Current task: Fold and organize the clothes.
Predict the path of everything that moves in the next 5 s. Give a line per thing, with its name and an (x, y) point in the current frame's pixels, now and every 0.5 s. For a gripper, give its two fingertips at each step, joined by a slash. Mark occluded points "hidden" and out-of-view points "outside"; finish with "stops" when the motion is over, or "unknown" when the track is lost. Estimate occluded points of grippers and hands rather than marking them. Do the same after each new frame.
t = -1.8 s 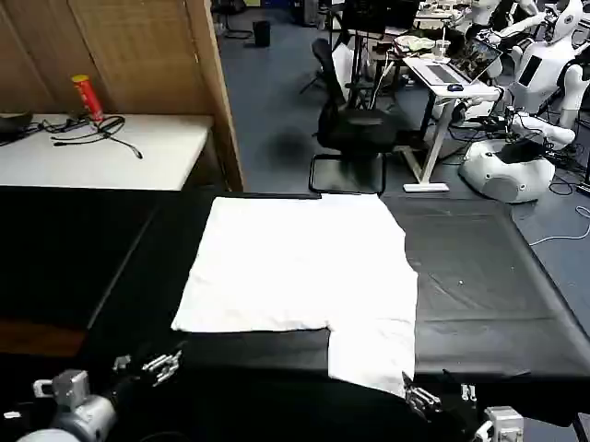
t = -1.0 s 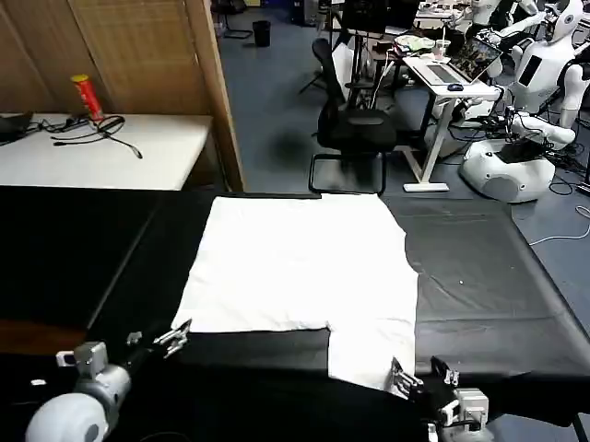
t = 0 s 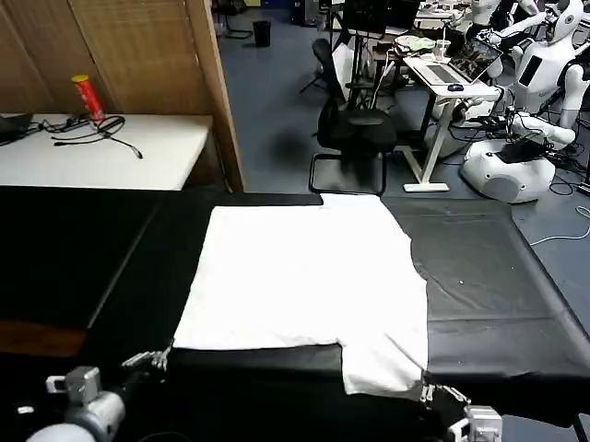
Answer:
white T-shirt: (313, 287) (312, 281) (310, 273) (306, 262) (308, 260) (309, 259) (309, 259) (309, 260) (307, 272) (301, 289) (300, 293)
robot's left gripper: (178, 339)/(178, 339) (174, 337)/(174, 337) (175, 293)/(175, 293) (183, 274)/(183, 274) (170, 271)/(198, 267) (169, 277)/(198, 274) (183, 299)/(207, 296) (196, 305)/(196, 305) (186, 314)/(186, 314) (156, 341)/(189, 344) (147, 345)/(182, 349)
robot's right gripper: (428, 372)/(428, 372) (421, 319)/(421, 319) (418, 279)/(418, 279) (409, 261)/(409, 261) (386, 257)/(413, 258) (398, 274)/(428, 271) (406, 289)/(432, 288) (416, 297)/(419, 297) (421, 322)/(424, 322) (404, 343)/(438, 338) (399, 307)/(434, 301)

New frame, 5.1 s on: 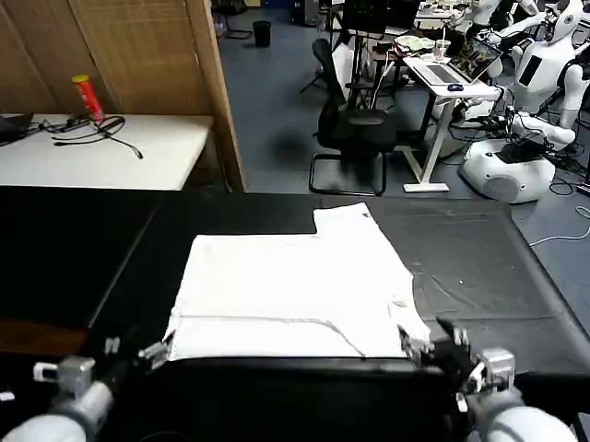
white T-shirt: (300, 293) (300, 293) (300, 293) (300, 293) (300, 293) (300, 292) (298, 291) (294, 294) (295, 307) (294, 313) (293, 315)
robot's left gripper: (145, 331)/(181, 334) (166, 242)/(195, 242) (183, 231)/(208, 230) (189, 236)/(213, 234) (204, 234)/(207, 234) (206, 235)/(206, 235) (202, 229)/(202, 229) (189, 237)/(189, 237) (188, 258)/(188, 258) (186, 295)/(186, 295) (183, 310)/(183, 310)
robot's right gripper: (399, 283)/(433, 278) (377, 222)/(405, 220) (366, 211)/(391, 210) (366, 219)/(391, 218) (376, 221)/(378, 221) (376, 207)/(377, 207) (386, 204)/(387, 204) (395, 217)/(396, 217) (403, 245)/(403, 244) (403, 287)/(404, 287) (407, 303)/(408, 302)

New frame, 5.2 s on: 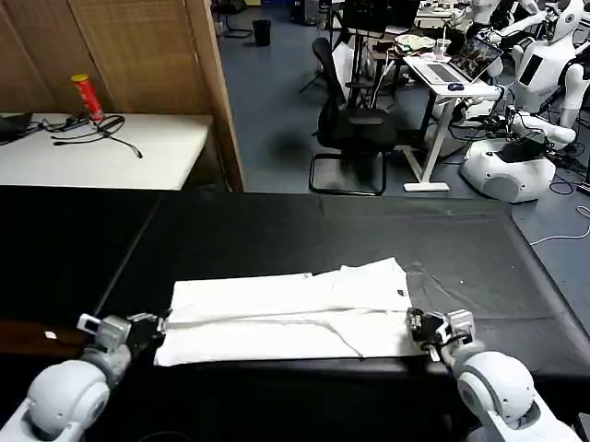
robot's left gripper: (178, 310)/(178, 310) (162, 310)/(193, 322) (155, 286)/(187, 294) (174, 281)/(201, 277) (186, 284)/(186, 284) (193, 278)/(193, 278) (193, 264)/(220, 266) (176, 254)/(204, 257) (177, 279)/(206, 282) (184, 300)/(206, 301) (198, 307)/(202, 307)
robot's right gripper: (409, 303)/(410, 303) (396, 305)/(426, 296) (397, 267)/(428, 262) (385, 251)/(412, 251) (391, 257)/(393, 257) (402, 255)/(404, 255) (406, 264)/(415, 264) (405, 257)/(435, 255) (410, 255)/(443, 252) (415, 250)/(450, 247) (413, 244)/(449, 242)

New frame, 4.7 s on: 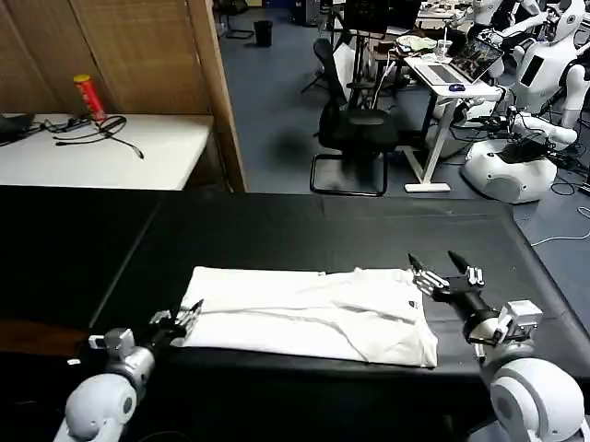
white T-shirt: (303, 313) (301, 313) (240, 306) (240, 306) (250, 306) (262, 308) stops
robot's left gripper: (193, 301)/(204, 302) (199, 309)/(199, 309) (147, 281)/(147, 281) (121, 271)/(121, 271) (209, 277)/(209, 277) (273, 280)/(273, 280) (292, 282)/(292, 282) (291, 293)/(321, 299) (273, 261)/(304, 268) (227, 268)/(259, 275) (217, 269)/(248, 274)
robot's right gripper: (413, 249)/(449, 246) (414, 243)/(449, 241) (416, 244)/(451, 243) (416, 251)/(452, 250) (422, 262)/(459, 262) (417, 268)/(453, 268) (414, 271)/(450, 271) (396, 268)/(431, 265) (336, 278)/(365, 266) (289, 283)/(314, 268) (320, 266)/(348, 255)

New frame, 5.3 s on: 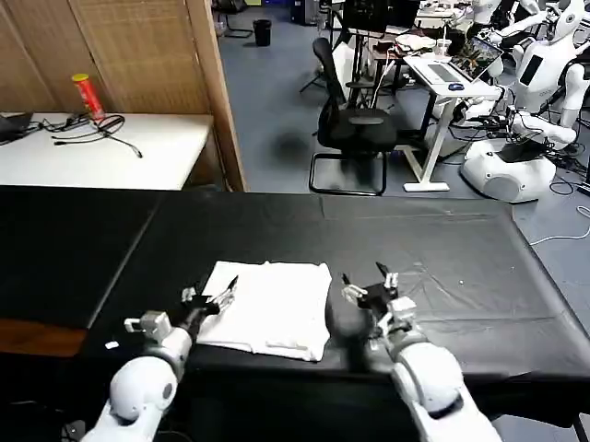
white T-shirt: (265, 309) (265, 309) (265, 309) (223, 296) (187, 285) (161, 278) (221, 296) (241, 301) (245, 301) (282, 295) (290, 294)
robot's left gripper: (215, 272)/(244, 273) (201, 285)/(225, 278) (213, 288)/(213, 288) (198, 277)/(198, 277) (139, 243)/(139, 243) (146, 226)/(146, 226) (260, 275)/(292, 283) (246, 257)/(279, 267) (232, 260)/(265, 269) (220, 263)/(253, 270) (211, 268)/(245, 274)
robot's right gripper: (341, 267)/(371, 258) (350, 271)/(382, 262) (349, 271)/(381, 263) (360, 275)/(393, 267) (362, 280)/(395, 272) (361, 288)/(394, 280) (337, 301)/(367, 295) (302, 297)/(330, 292) (304, 296)/(304, 296) (332, 278)/(358, 276) (360, 275)/(391, 265)

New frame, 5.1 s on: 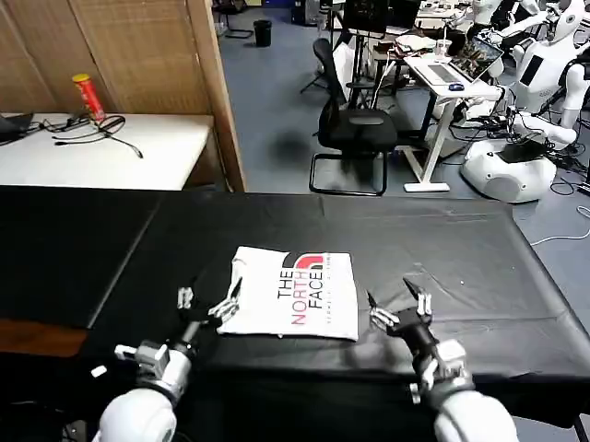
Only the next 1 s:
robot's left gripper: (211, 269)/(245, 276) (192, 306)/(228, 311) (177, 350)/(215, 352)
robot's right gripper: (364, 280)/(396, 270) (397, 307)/(437, 302) (406, 350)/(450, 350)

